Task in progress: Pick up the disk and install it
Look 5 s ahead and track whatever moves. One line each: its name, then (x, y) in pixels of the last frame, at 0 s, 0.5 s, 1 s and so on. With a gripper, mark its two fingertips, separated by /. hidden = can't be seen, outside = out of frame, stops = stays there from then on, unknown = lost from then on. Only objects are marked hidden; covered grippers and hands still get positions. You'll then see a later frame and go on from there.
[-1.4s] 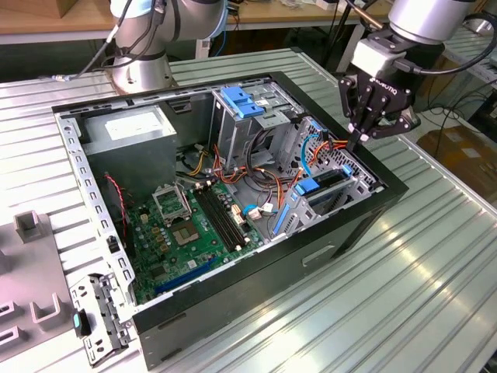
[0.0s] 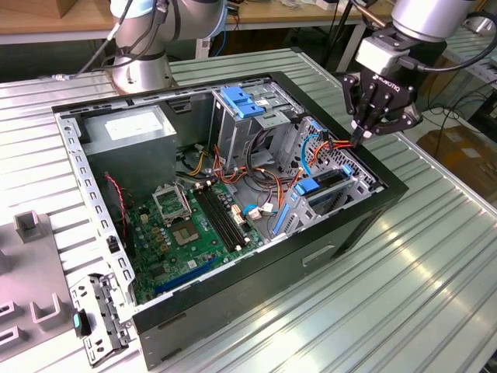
gripper: (356, 142)/(357, 143) (360, 140)/(360, 140) (362, 137)/(362, 138) (357, 133)/(367, 139) stops

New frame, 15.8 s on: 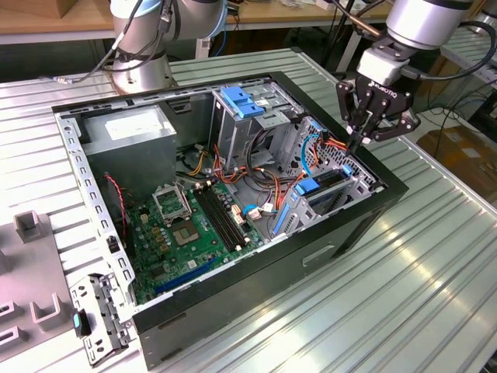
multicolored SATA power cable: (328, 145) (326, 147) (325, 148) (324, 148) (324, 148) (323, 148) (323, 149) (323, 149) stops
gripper: (352, 146)/(355, 148) (350, 148)/(353, 150) (347, 149)/(350, 152) (346, 150)/(349, 152) (345, 151)/(348, 153) (344, 152)/(347, 154) (344, 152)/(347, 154) (344, 152)/(347, 154) (343, 152)/(346, 155) (340, 155)/(343, 158) (339, 157)/(341, 160)

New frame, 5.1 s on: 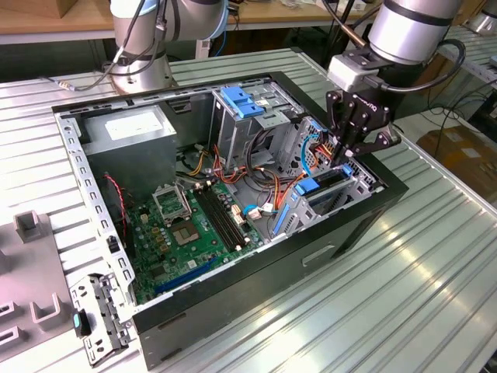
gripper: (338, 158)/(341, 160) (338, 161)/(340, 164) (338, 162)/(340, 165) (338, 163)/(340, 165) (338, 163)/(340, 165) (337, 163)/(340, 166) (334, 167)/(337, 170) (334, 164)/(340, 170) (335, 162)/(341, 168) (337, 164)/(339, 166) (338, 164)/(339, 165)

